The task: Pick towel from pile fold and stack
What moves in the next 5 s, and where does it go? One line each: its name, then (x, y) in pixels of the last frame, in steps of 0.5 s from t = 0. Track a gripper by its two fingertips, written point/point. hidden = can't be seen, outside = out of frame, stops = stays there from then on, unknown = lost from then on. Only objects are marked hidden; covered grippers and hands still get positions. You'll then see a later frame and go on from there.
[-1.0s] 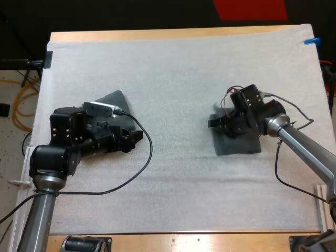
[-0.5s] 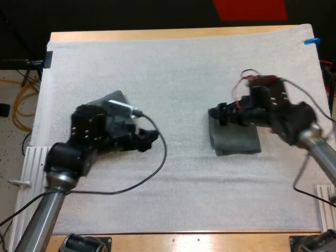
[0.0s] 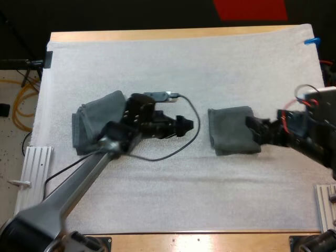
folded dark gray towel: (234, 131) (234, 131) (234, 131) (234, 131) (238, 131) (235, 132) (193, 117) (138, 107) (100, 112) (98, 118) (94, 122)
robot's left gripper: (179, 124)/(198, 121) (208, 127)/(227, 123) (214, 140)/(233, 133) (221, 142)/(240, 132) (228, 144)/(246, 134) (236, 139)/(237, 139) (193, 108)/(194, 108) (122, 99)/(123, 99) (87, 107)/(88, 107) (83, 114)/(87, 113) (55, 110)/(74, 108)
robot's right gripper: (248, 123)/(277, 108) (260, 139)/(290, 125) (260, 139)/(290, 125) (260, 139)/(290, 125) (264, 141)/(295, 126) (266, 142)/(298, 127) (269, 140)/(302, 126) (269, 140)/(302, 126) (266, 137)/(299, 123) (263, 134)/(295, 121) (263, 134)/(295, 121)

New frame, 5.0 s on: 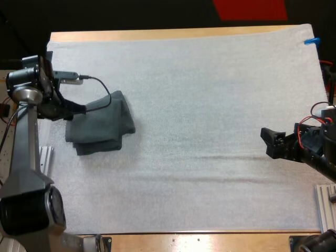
robot's left gripper: (55, 110)/(74, 108) (89, 110)/(106, 110) (83, 106)/(100, 106) (59, 93)/(80, 93) (57, 133)/(79, 133) (41, 158)/(67, 158) (34, 218)/(61, 217) (37, 215)/(63, 214) (55, 183)/(78, 182) (66, 179)/(88, 180) (66, 179)/(88, 180)
robot's right gripper: (263, 134)/(295, 121) (263, 134)/(295, 121) (261, 135)/(292, 122) (262, 135)/(293, 120) (302, 118)/outside (334, 147)/outside outside outside (324, 173)/outside (312, 175)/outside (312, 175)/outside

